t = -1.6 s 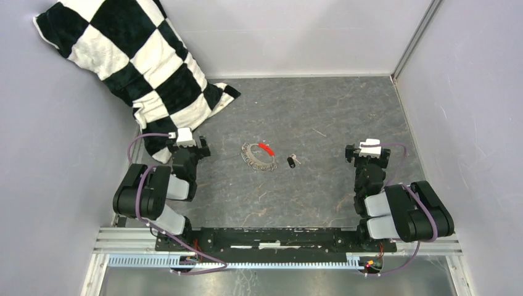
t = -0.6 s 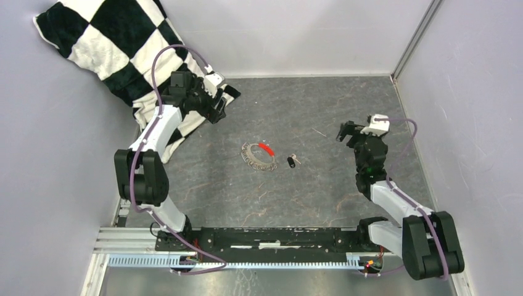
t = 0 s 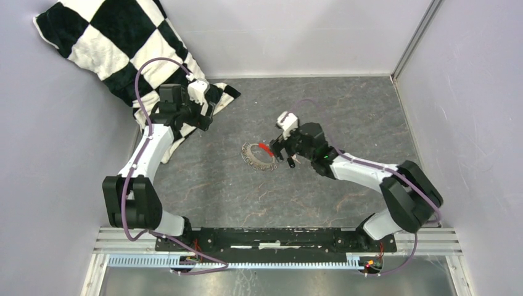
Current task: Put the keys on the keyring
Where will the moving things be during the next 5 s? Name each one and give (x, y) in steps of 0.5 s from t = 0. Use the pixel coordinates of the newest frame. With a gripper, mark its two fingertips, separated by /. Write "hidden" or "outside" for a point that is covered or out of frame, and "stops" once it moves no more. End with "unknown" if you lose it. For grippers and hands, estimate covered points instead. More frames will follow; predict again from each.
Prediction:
large metal keyring with red grip: (258, 156) (258, 156) (258, 156) (258, 156) (257, 156) (256, 156) (256, 157) (255, 158) (253, 158) (250, 158) (246, 158)
robot's left gripper: (193, 110)/(212, 120) (203, 114)/(220, 124) (204, 117)/(220, 129) (207, 122)/(221, 135) (213, 130)/(224, 149) (213, 132)/(224, 151) (213, 135)/(224, 154) (212, 136)/(223, 155) stops
robot's right gripper: (270, 149)/(284, 133) (257, 172)/(263, 158) (257, 168)/(260, 162) (256, 160)/(256, 160) (251, 156)/(255, 146) (254, 170)/(258, 160) (249, 164)/(250, 161) (247, 159)/(247, 159) (245, 160)/(249, 151) (249, 169)/(250, 164) (248, 166)/(248, 166)

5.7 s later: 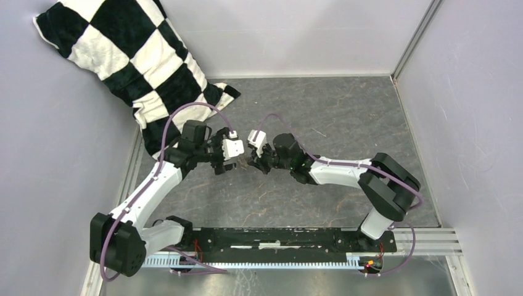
large metal keyring with red grip: (247, 163) (260, 175) (255, 173) (252, 171) (251, 171) (252, 171) (253, 169) (246, 170) (241, 165) (245, 163) (245, 159)
robot's left gripper: (232, 143)/(236, 165) (239, 154)/(242, 169) (237, 158)/(241, 171) (239, 159)/(242, 173) (241, 154)/(244, 168) (242, 151)/(243, 168) (244, 149)/(245, 161) (244, 149)/(245, 159) (243, 157)/(243, 157) (243, 162)/(243, 162) (240, 161)/(240, 161)
robot's right gripper: (248, 162)/(248, 162) (248, 160)/(248, 160) (247, 161)/(247, 161) (242, 158)/(242, 158) (239, 155)/(239, 155) (244, 150)/(244, 150) (247, 148)/(247, 148) (238, 150)/(238, 150) (236, 149)/(236, 149) (246, 149)/(247, 135) (250, 142)/(254, 126)

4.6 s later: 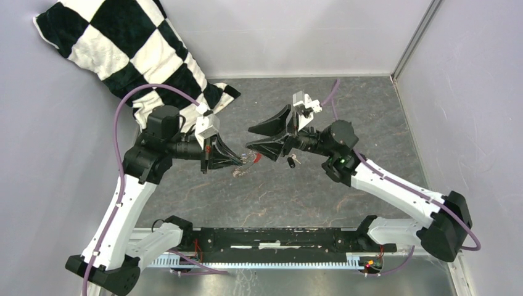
large metal keyring with red grip: (247, 164) (244, 159) (239, 160) (234, 160) (227, 162) (236, 159) (239, 157) (238, 157) (250, 158) (263, 151) (260, 163)
robot's left gripper: (242, 162)/(242, 162) (239, 160)/(239, 160) (238, 160)/(238, 160) (236, 159)/(236, 159) (235, 160)/(235, 160) (237, 159)/(237, 159) (242, 154)/(242, 154) (242, 152)/(242, 152) (241, 153)/(241, 153) (241, 154)/(242, 160) (235, 155)/(236, 163)
robot's right gripper: (246, 144)/(249, 129) (251, 143)/(254, 127) (242, 152)/(242, 147) (241, 146)/(241, 146) (242, 147)/(242, 147) (255, 137)/(264, 122) (251, 151)/(258, 130) (249, 143)/(250, 143) (249, 143)/(249, 143) (253, 141)/(253, 141) (252, 147)/(252, 147)

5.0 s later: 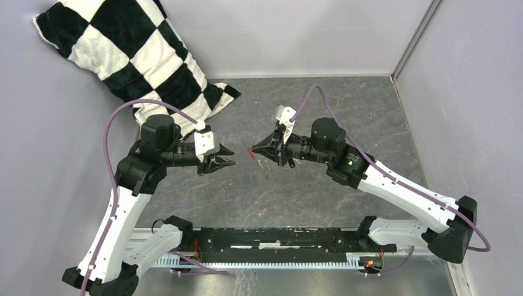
large metal keyring with red grip: (260, 163) (253, 180) (248, 169) (248, 162) (250, 167) (253, 170) (255, 168) (254, 169) (254, 166) (254, 162) (252, 162)
robot's left gripper: (234, 154)/(236, 162) (241, 154)/(242, 161) (242, 156)/(243, 163) (243, 154)/(243, 164) (243, 158)/(243, 164) (244, 160)/(244, 163) (244, 163)/(244, 163) (239, 170)/(239, 170) (240, 162)/(240, 162) (246, 158)/(246, 158) (246, 155)/(246, 155)
robot's right gripper: (252, 147)/(252, 147) (248, 152)/(248, 152) (244, 154)/(244, 154) (242, 154)/(242, 154) (241, 155)/(241, 155) (241, 156)/(241, 156) (243, 166)/(243, 147) (256, 172)/(255, 159) (253, 166)/(253, 154) (251, 154)/(253, 144) (248, 153)/(249, 147)

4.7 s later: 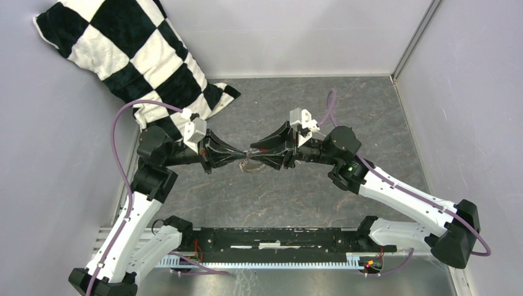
large metal keyring with red grip: (254, 160) (250, 164) (246, 168) (246, 169) (247, 175) (245, 176) (245, 174) (243, 176) (243, 170) stops
robot's left gripper: (246, 155)/(246, 155) (246, 155)/(246, 155) (243, 148)/(243, 163) (242, 158)/(242, 166) (241, 160)/(241, 166) (241, 159)/(241, 167) (239, 163)/(239, 170) (238, 166)/(238, 166) (240, 165)/(240, 165) (242, 159)/(242, 159) (242, 158)/(242, 158)
robot's right gripper: (249, 154)/(251, 145) (247, 152)/(247, 150) (248, 152)/(248, 152) (245, 154)/(245, 154) (245, 160)/(245, 160) (241, 161)/(241, 161) (239, 162)/(239, 162) (238, 164)/(238, 164) (246, 163)/(248, 152) (249, 158)/(249, 150) (243, 159)/(243, 156)

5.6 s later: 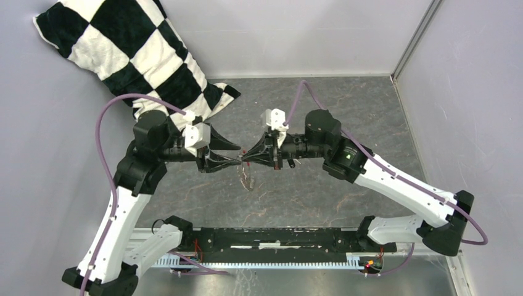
large metal keyring with red grip: (246, 171) (243, 171) (239, 174) (242, 177) (242, 179) (237, 176) (238, 179) (237, 166) (230, 168) stops
robot's left gripper: (241, 149)/(242, 161) (237, 165)/(237, 171) (234, 169)/(234, 173) (235, 164)/(235, 170) (235, 169)/(235, 169) (231, 168)/(231, 168) (231, 172)/(231, 172) (223, 152)/(223, 152) (224, 151)/(224, 151) (220, 166)/(220, 166) (224, 162)/(224, 162)
robot's right gripper: (242, 157)/(242, 157) (238, 164)/(238, 164) (238, 166)/(238, 166) (237, 168)/(237, 168) (237, 170)/(237, 170) (247, 164)/(251, 146) (255, 152)/(262, 134) (253, 156)/(259, 137) stops

